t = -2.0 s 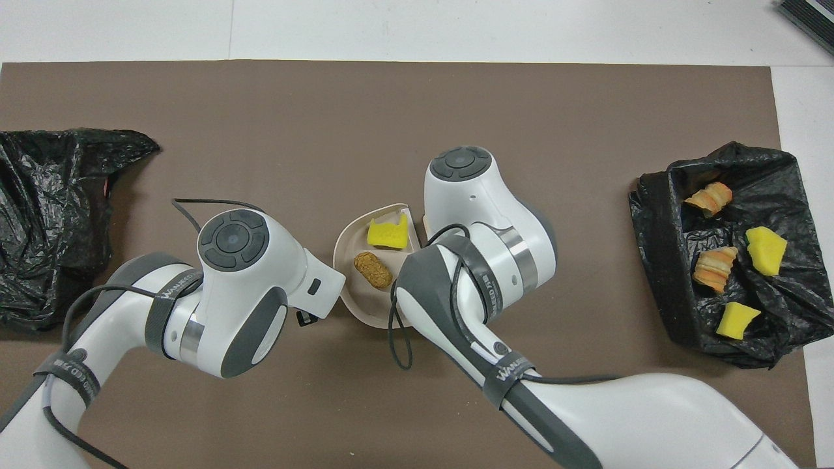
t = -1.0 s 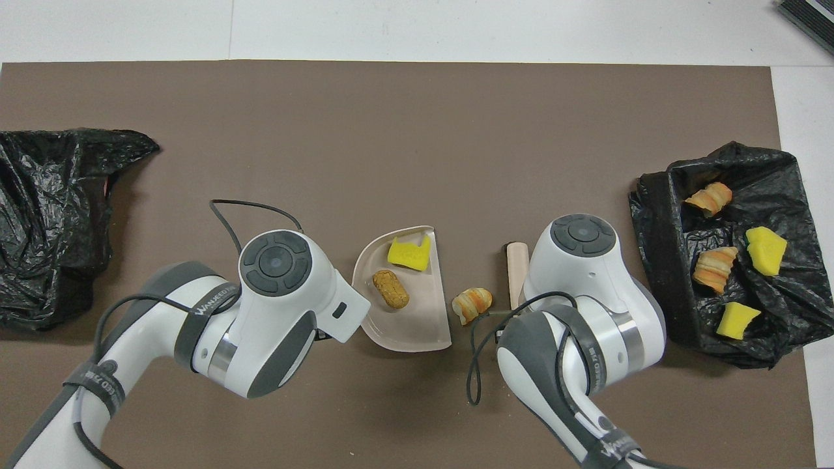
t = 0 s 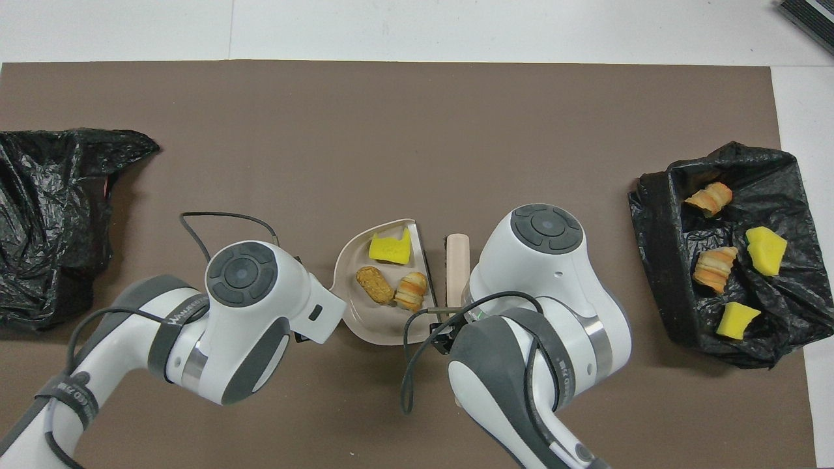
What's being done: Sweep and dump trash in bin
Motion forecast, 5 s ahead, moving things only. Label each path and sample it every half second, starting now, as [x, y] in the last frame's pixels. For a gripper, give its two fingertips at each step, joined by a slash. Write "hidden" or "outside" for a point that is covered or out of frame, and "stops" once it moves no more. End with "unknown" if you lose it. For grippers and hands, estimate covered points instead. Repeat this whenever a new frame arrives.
beige dustpan: [367, 283] [323, 257] [246, 225] [136, 218] [40, 239] hidden hidden hidden [10, 266] [48, 241] [132, 216]
beige hand brush: [457, 317] [439, 335] [410, 370] [397, 388] stops
yellow sponge piece: [390, 246] [344, 218] [267, 186] [161, 179] [50, 200] hidden hidden hidden [22, 211] hidden hidden
brown nugget: [374, 284] [327, 255] [249, 225] [141, 218] hidden hidden [4, 210] [3, 214] hidden hidden hidden
striped croissant piece: [410, 290] [364, 266] [289, 238] [184, 233] [64, 254] [7, 256] [18, 252] [28, 254] [29, 254] hidden [29, 254]
robot's left gripper: [308, 308]/[305, 292] [258, 275]/[256, 258] [179, 235]/[178, 218] [49, 233]/[48, 214] outside outside outside outside outside outside [65, 279]/[43, 272]
robot's right gripper: [468, 357]/[454, 357] [453, 375]/[439, 375] [413, 419]/[399, 418] [403, 435]/[390, 436] [411, 430]/[387, 431] [439, 367]/[387, 361] [536, 265]/[477, 255] [678, 238]/[604, 223] [721, 243]/[646, 222] [744, 235]/[669, 219] [743, 235]/[668, 219]

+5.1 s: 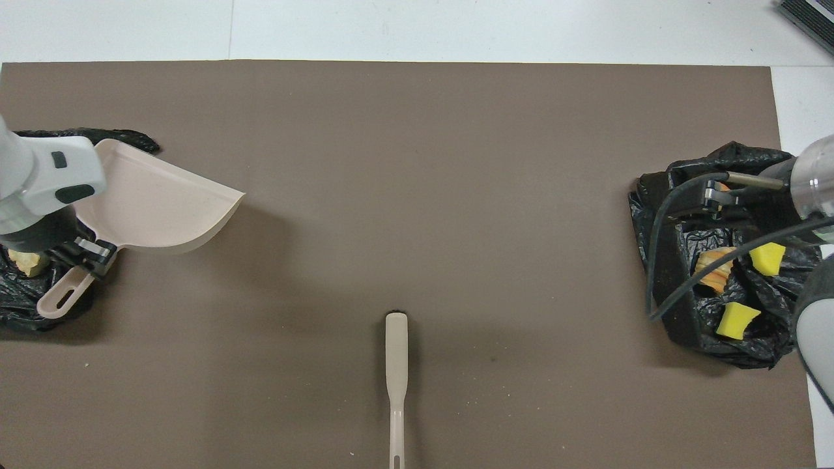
beige dustpan: [150, 211] [278, 201] [372, 204] [409, 221] stops
robot's left gripper: [95, 273]/[73, 266] [240, 262]/[221, 256] [353, 264]/[335, 260] [401, 274]/[385, 272] [405, 276]/[383, 274] [384, 246]/[335, 247] [285, 198]/[235, 201] [175, 185]/[119, 183] [109, 208]/[43, 208] [75, 236]/[3, 236] [86, 238]/[15, 237]

